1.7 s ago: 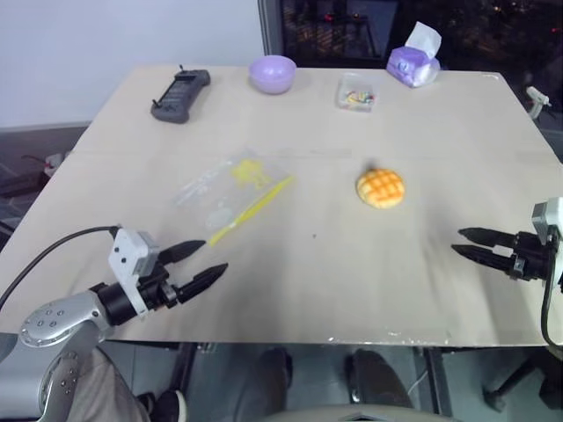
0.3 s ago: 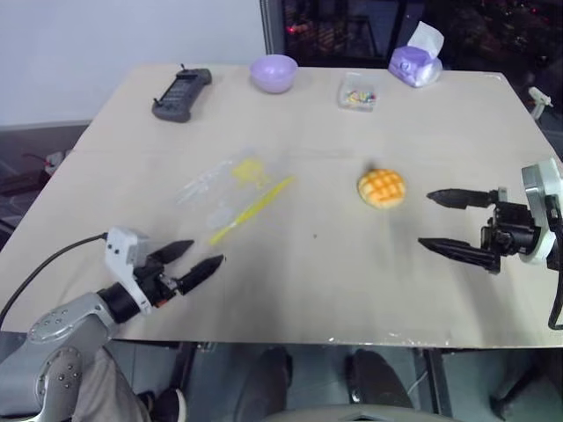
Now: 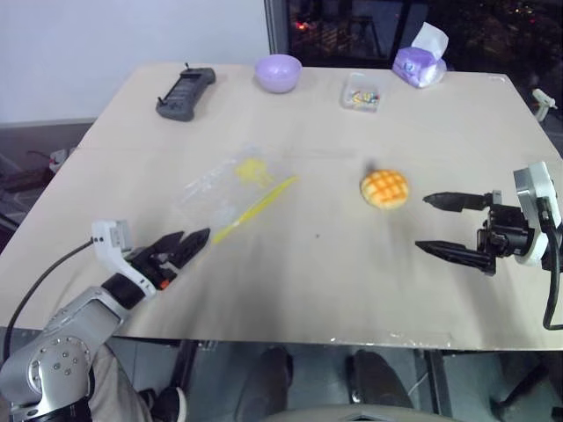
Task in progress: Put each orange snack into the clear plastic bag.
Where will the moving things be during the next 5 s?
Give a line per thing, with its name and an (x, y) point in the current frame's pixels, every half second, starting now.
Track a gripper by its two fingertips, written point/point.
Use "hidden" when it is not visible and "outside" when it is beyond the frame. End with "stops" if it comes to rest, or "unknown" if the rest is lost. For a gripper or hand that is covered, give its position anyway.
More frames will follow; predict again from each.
clear plastic bag with yellow zipper: (238, 193) (242, 193) (246, 192) (247, 189) (246, 189) (249, 187) (246, 187) (245, 187) (249, 187) (266, 185) (289, 182)
left gripper: (184, 231)/(210, 229) (205, 218)/(220, 213) (225, 210)/(229, 204) (236, 216)/(238, 208) (232, 220)/(233, 209) (213, 230)/(209, 210) (216, 213)/(217, 198) (210, 216)/(213, 202) (213, 210)/(215, 197) (227, 207)/(225, 193) (245, 209)/(242, 194)
right gripper: (423, 200)/(415, 244) (425, 202)/(416, 245) (427, 203)/(416, 245) (424, 201)/(413, 243) (417, 201)/(405, 242) stops

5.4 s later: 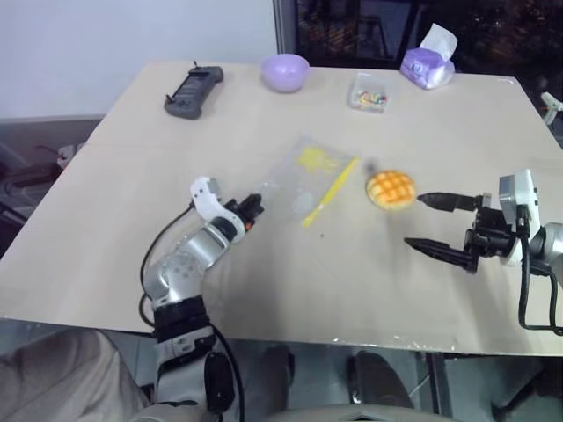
clear plastic bag with yellow zipper: (307, 180) (300, 180) (297, 178) (292, 178) (287, 179) (289, 179) (290, 179) (296, 178) (305, 177) (316, 178) (318, 179)
round orange bun: (391, 190) (383, 188) (379, 187) (379, 187) (380, 187) (384, 188) (385, 188) (388, 189) (392, 190) (395, 191) (390, 188)
left gripper: (262, 207)/(259, 194) (254, 186)/(257, 181) (259, 186)/(260, 182) (260, 196)/(262, 192) (255, 201)/(257, 197) (245, 205)/(247, 200) (242, 200)/(244, 194) (258, 180)/(260, 172) (268, 181)/(269, 171) (273, 189)/(267, 178) (273, 173)/(275, 167)
right gripper: (417, 198)/(404, 239) (385, 192)/(368, 228) (341, 154)/(328, 191) (307, 168)/(302, 207) (282, 184)/(283, 226) (323, 193)/(321, 239) (409, 164)/(396, 208) (411, 163)/(395, 206) (410, 167)/(393, 210) (412, 168)/(394, 212) (391, 174)/(374, 217)

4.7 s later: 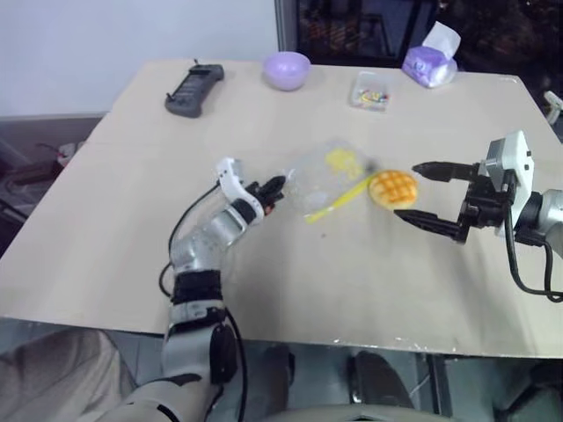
clear plastic bag with yellow zipper: (326, 180) (312, 178) (300, 182) (292, 184) (290, 179) (286, 175) (279, 175) (275, 177) stops
round orange bun: (393, 190) (387, 187) (384, 186) (382, 186) (383, 186) (380, 185) (376, 184) stops
left gripper: (283, 183)/(285, 176) (267, 166)/(268, 162) (260, 169)/(262, 166) (256, 172)/(258, 169) (240, 161)/(242, 158) (243, 172)/(249, 175) (276, 211)/(287, 223) (274, 202)/(292, 221) (260, 191)/(295, 215) (253, 189)/(288, 217) (261, 198)/(275, 209)
right gripper: (412, 168)/(394, 212) (377, 178)/(361, 220) (341, 171)/(334, 197) (317, 169)/(317, 181) (318, 165)/(319, 171) (319, 159)/(320, 164) (311, 167)/(312, 172) (307, 169)/(308, 174) stops

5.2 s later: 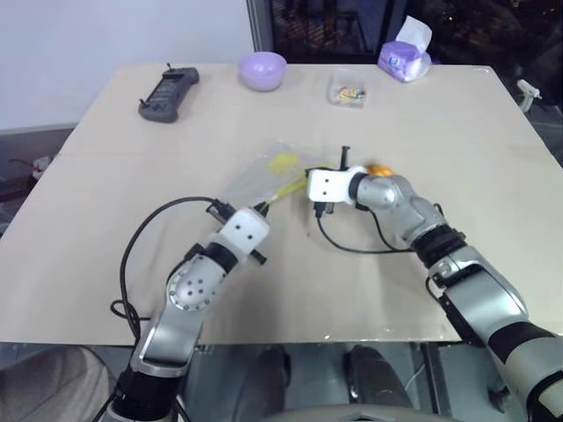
clear plastic bag with yellow zipper: (271, 179) (270, 180) (277, 181) (283, 183) (283, 185) (283, 188) (284, 188) (285, 187) (285, 186) (287, 185) (298, 184)
left gripper: (266, 202)/(269, 205) (263, 206)/(267, 209) (268, 202)/(271, 204) (274, 202)/(277, 206) (277, 200)/(282, 207) (279, 198)/(288, 209) (276, 192)/(289, 213) (277, 191)/(288, 211) (277, 191)/(286, 208) (281, 200)/(284, 204) (276, 202)/(279, 206)
right gripper: (304, 170)/(306, 176) (303, 167)/(303, 181) (306, 177)/(299, 187) (305, 183)/(303, 189) (308, 174)/(305, 194) (311, 165)/(307, 199) (311, 164)/(306, 200) (310, 164)/(305, 200) (310, 164)/(305, 200) (311, 165)/(305, 202) (336, 164)/(324, 208)

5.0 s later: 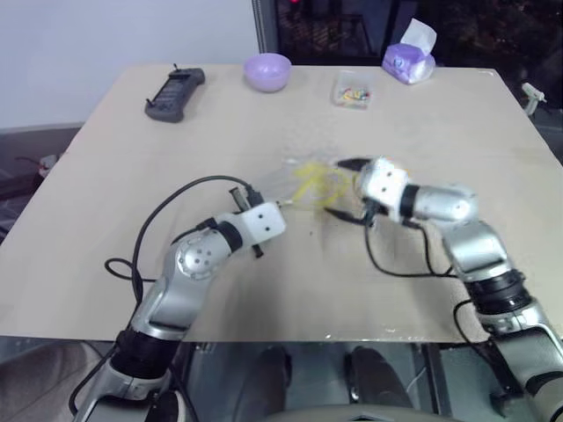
clear plastic bag with yellow zipper: (298, 184) (297, 179) (297, 177) (299, 176) (303, 176) (318, 178) (316, 178) (311, 180) stops
round orange bun: (377, 185) (372, 183) (369, 182) (372, 176) (344, 185) (330, 180) (326, 179) (324, 185) (325, 186) (325, 186) (320, 186)
left gripper: (276, 202)/(279, 206) (277, 198)/(280, 202) (277, 196)/(281, 200) (279, 197)/(283, 200) (287, 199)/(290, 203) (305, 200)/(308, 204) (312, 200)/(315, 204) (304, 200)/(306, 205) stops
right gripper: (336, 164)/(324, 208) (364, 171)/(351, 194) (378, 178)/(371, 183) (386, 172)/(376, 179) (357, 178)/(347, 185) (342, 173)/(333, 180) (344, 166)/(322, 179) (384, 177)/(363, 199) (367, 164)/(347, 193) (378, 158)/(363, 189) (349, 145)/(347, 183)

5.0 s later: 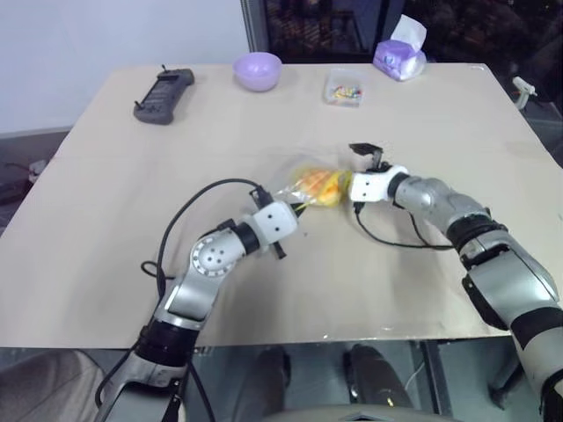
clear plastic bag with yellow zipper: (309, 180) (313, 177) (330, 160) (341, 146) (350, 175) (358, 203) stops
round orange bun: (320, 186) (324, 180) (339, 160) (350, 153) (348, 183) (346, 213) stops
left gripper: (304, 203)/(306, 207) (302, 195)/(304, 199) (295, 156)/(298, 160) (297, 120)/(300, 124) (306, 143)/(308, 147) (314, 165)/(316, 171) (314, 166)/(317, 171) (318, 167)/(320, 172) stops
right gripper: (349, 145)/(347, 183) (347, 163)/(350, 171) (368, 138)/(370, 145) (388, 119)/(388, 127) (390, 137)/(388, 156) (393, 154)/(388, 185) (347, 129)/(341, 164) (321, 142)/(318, 177) (320, 159)/(321, 171) (324, 164)/(323, 177) (324, 167)/(324, 173)

